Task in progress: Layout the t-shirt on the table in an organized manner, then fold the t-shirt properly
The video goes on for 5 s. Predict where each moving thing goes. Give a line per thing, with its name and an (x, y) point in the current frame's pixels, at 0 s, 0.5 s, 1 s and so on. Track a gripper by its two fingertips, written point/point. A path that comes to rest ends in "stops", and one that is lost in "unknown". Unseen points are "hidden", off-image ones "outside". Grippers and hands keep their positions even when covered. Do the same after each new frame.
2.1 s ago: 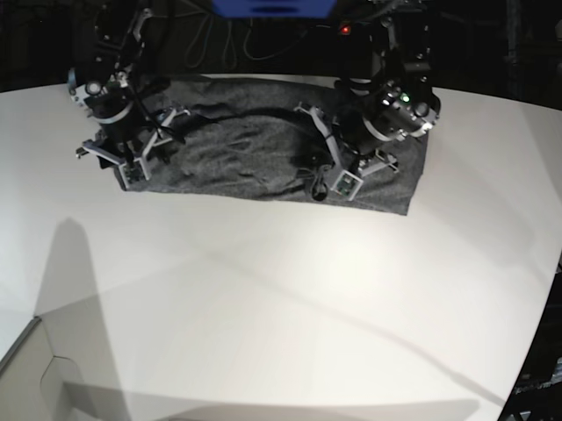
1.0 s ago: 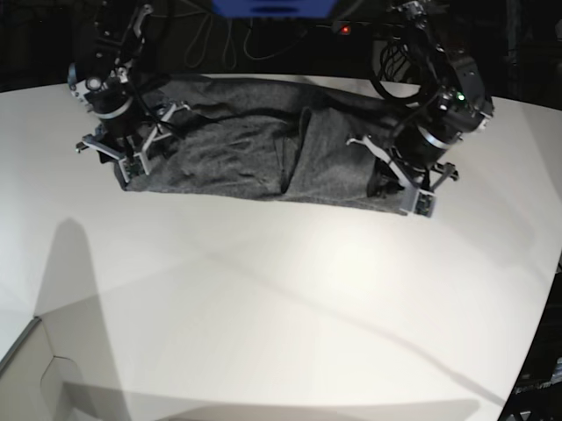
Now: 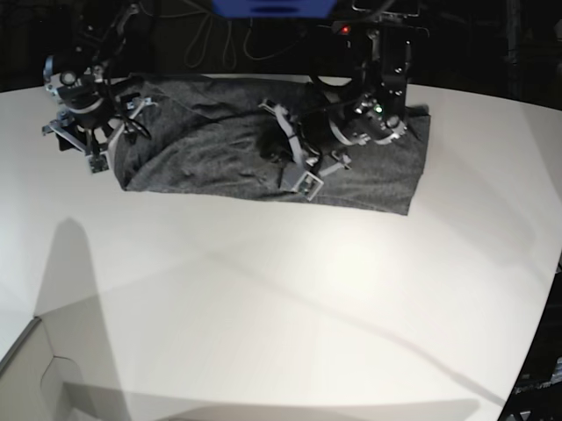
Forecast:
robot's left gripper: (265, 153)/(264, 152) (321, 193)/(320, 193) (452, 173)/(451, 172) (486, 160)/(485, 160) (475, 169)/(474, 169) (474, 168)/(473, 168) (474, 167)/(474, 167) (478, 161)/(477, 162) stops
robot's right gripper: (131, 140)/(97, 147) (149, 130)/(115, 135) (161, 132)/(129, 136) (172, 143)/(153, 145) (170, 141)/(145, 144) (162, 138)/(136, 140) (170, 138)/(144, 141) (171, 145)/(145, 148) (188, 149)/(166, 150) (169, 159)/(145, 161) (143, 141)/(118, 139)

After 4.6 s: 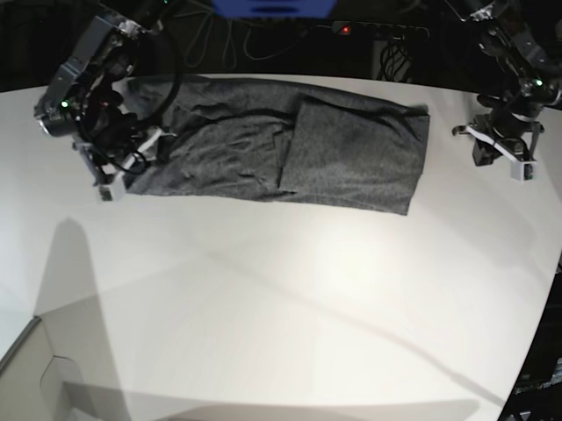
grey t-shirt: (279, 144) (279, 144) (279, 144) (279, 144) (267, 148) (255, 151) (256, 155) (278, 158) (293, 158) (299, 161) (319, 162)
robot's left gripper: (477, 162)/(476, 162) (477, 163)/(476, 163) (477, 162)/(476, 162) (477, 163)/(476, 163) (476, 163)/(475, 163) (476, 163)/(475, 163) (470, 161)/(470, 161) (462, 161)/(461, 161) (423, 186)/(422, 186) (402, 174)/(402, 174) (402, 174)/(401, 174)
robot's right gripper: (163, 156)/(140, 158) (146, 144)/(122, 142) (171, 148)/(147, 146) (174, 148)/(150, 147) (191, 148)/(175, 147) (171, 159)/(168, 159) (139, 197)/(135, 197) (219, 197)/(216, 199) (255, 204)/(251, 205) (309, 198)/(305, 200) (355, 186)/(352, 189)

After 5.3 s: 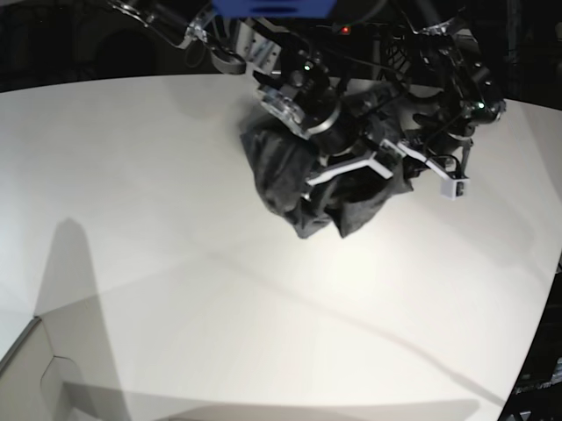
grey t-shirt: (327, 158) (332, 157) (338, 157) (332, 163) (328, 164) (328, 164) (328, 164) (329, 163) (335, 153) (335, 153) (333, 144)
robot's left gripper: (402, 174)/(401, 174) (402, 173)/(401, 173) (405, 173)/(404, 173) (406, 172)/(405, 172) (404, 175)/(403, 175) (404, 175)/(403, 175) (405, 175)/(404, 175) (404, 179)/(404, 179) (420, 201)/(419, 201) (439, 154)/(438, 154) (405, 164)/(404, 164)
robot's right gripper: (381, 176)/(378, 179) (387, 185)/(385, 188) (404, 181)/(402, 185) (407, 173)/(397, 189) (333, 248)/(302, 271) (309, 219)/(279, 240) (293, 216)/(292, 217) (332, 153)/(331, 155) (364, 96)/(363, 98) (363, 94)/(362, 96) (387, 81)/(386, 83)

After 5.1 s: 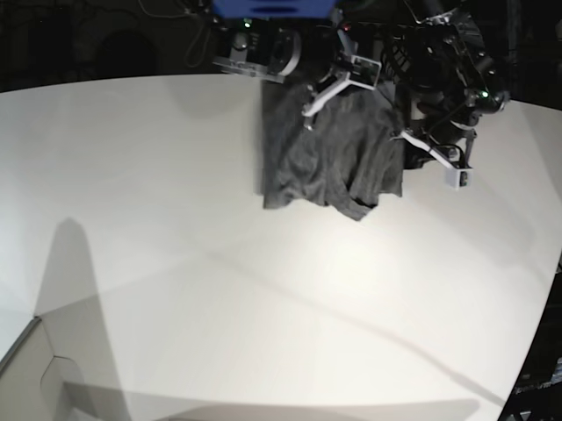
grey t-shirt: (333, 142) (332, 140) (332, 138) (332, 137) (330, 136) (328, 138) (340, 140) (353, 140) (361, 139) stops
robot's left gripper: (406, 164)/(406, 164) (434, 165)/(433, 165) (405, 189)/(379, 184) (390, 176)/(363, 177) (369, 175)/(342, 173) (350, 188)/(348, 188) (399, 188)/(397, 188) (417, 155)/(416, 156) (421, 146)/(419, 147) (435, 140)/(406, 146) (439, 128)/(406, 138)
robot's right gripper: (387, 69)/(386, 71) (380, 62)/(375, 81) (345, 105)/(331, 128) (318, 120)/(302, 142) (318, 121)/(302, 142) (313, 119)/(297, 140) (312, 123)/(297, 144) (315, 122)/(299, 144) (319, 116)/(304, 137) (319, 118)/(304, 140) (320, 122)/(304, 143)

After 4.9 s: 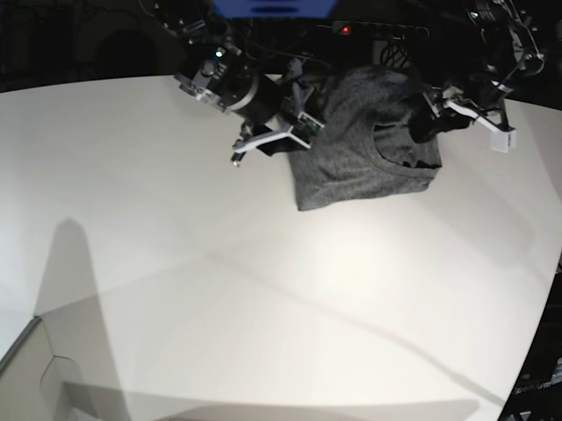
grey t-shirt: (362, 139) (360, 139) (351, 142) (311, 157) (268, 173) (240, 182) (235, 185) (234, 186) (234, 187) (237, 187) (239, 187)
robot's left gripper: (448, 128)/(414, 136) (429, 133)/(393, 143) (393, 158)/(378, 163) (331, 195)/(328, 195) (259, 240)/(257, 237) (195, 224)/(194, 220) (208, 267)/(190, 238) (278, 320)/(251, 299) (476, 195)/(445, 192) (512, 134)/(482, 136) (514, 134)/(485, 137)
robot's right gripper: (319, 122)/(304, 143) (319, 123)/(304, 144) (300, 138)/(283, 158) (244, 167)/(224, 184) (169, 188)/(146, 198) (141, 182)/(118, 191) (135, 177)/(112, 185) (137, 174)/(115, 182) (148, 154)/(127, 161) (188, 139)/(166, 147) (158, 142)/(135, 148)

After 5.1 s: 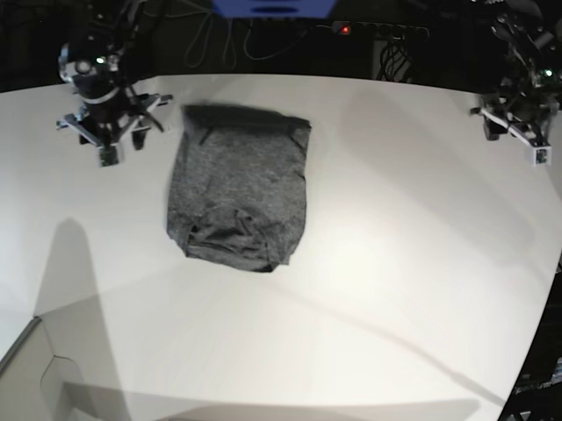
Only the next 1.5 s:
robot's left gripper: (510, 132)/(489, 133) (494, 63)/(493, 63) (424, 32)/(424, 32) (387, 8)/(387, 8)
robot's right gripper: (139, 145)/(116, 148) (48, 88)/(47, 88) (84, 19)/(83, 18) outside

